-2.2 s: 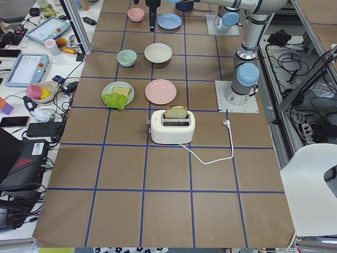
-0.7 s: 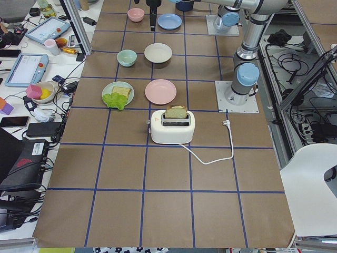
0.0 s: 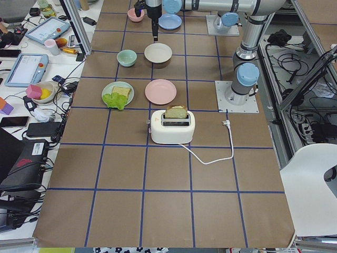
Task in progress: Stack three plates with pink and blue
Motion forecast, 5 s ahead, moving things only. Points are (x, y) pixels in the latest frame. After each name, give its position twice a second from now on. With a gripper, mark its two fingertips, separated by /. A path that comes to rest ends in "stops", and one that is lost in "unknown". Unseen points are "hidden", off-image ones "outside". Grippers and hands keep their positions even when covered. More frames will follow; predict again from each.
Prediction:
pink plate: (161, 92) (161, 92) (161, 92) (161, 90) (161, 89) (159, 75) (156, 60) (154, 51) (156, 51) stops
robot's left gripper: (157, 42)/(157, 33) (164, 72)/(164, 62) (165, 82)/(164, 73) (164, 83)/(164, 78) (163, 79)/(163, 78) (160, 64)/(160, 63) (158, 49)/(158, 48) (159, 40)/(159, 39) (162, 41)/(162, 40) (161, 42)/(162, 41) (155, 41)/(158, 35)
robot's right gripper: outside outside outside outside (167, 6)/(165, 1) (167, 10)/(165, 5) (167, 13)/(166, 9) (167, 15)/(166, 12) (167, 16)/(167, 13) stops

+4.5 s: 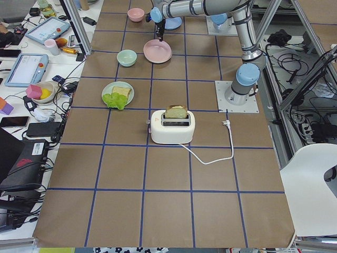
blue plate: (170, 22) (170, 22) (168, 21) (166, 20) (163, 14) (159, 15) (156, 21) (152, 26) (152, 34) (152, 42) (154, 46)
robot's left gripper: (161, 42)/(161, 41) (155, 40)/(158, 35) (148, 36)/(150, 27) (147, 37)/(148, 27) (154, 32)/(153, 21) stops
robot's right gripper: (168, 17)/(167, 15) (168, 17)/(167, 16) (167, 16)/(167, 15) (166, 13)/(166, 13) (163, 7)/(163, 7) (160, 7)/(160, 6) (158, 11)/(158, 11) (156, 19)/(156, 18) (156, 25)/(156, 25) (156, 36)/(156, 36) (158, 41)/(158, 41)

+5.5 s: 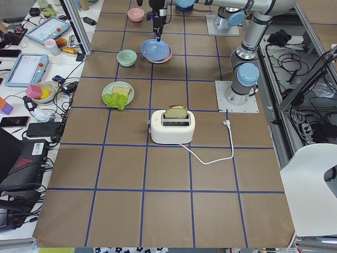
robot's right gripper: (159, 42)/(159, 42) (159, 42)/(159, 42) (160, 43)/(160, 42) (160, 43)/(160, 42) (156, 41)/(158, 38) (149, 34)/(151, 31) (146, 23)/(148, 19) (149, 8)/(150, 3) outside outside outside

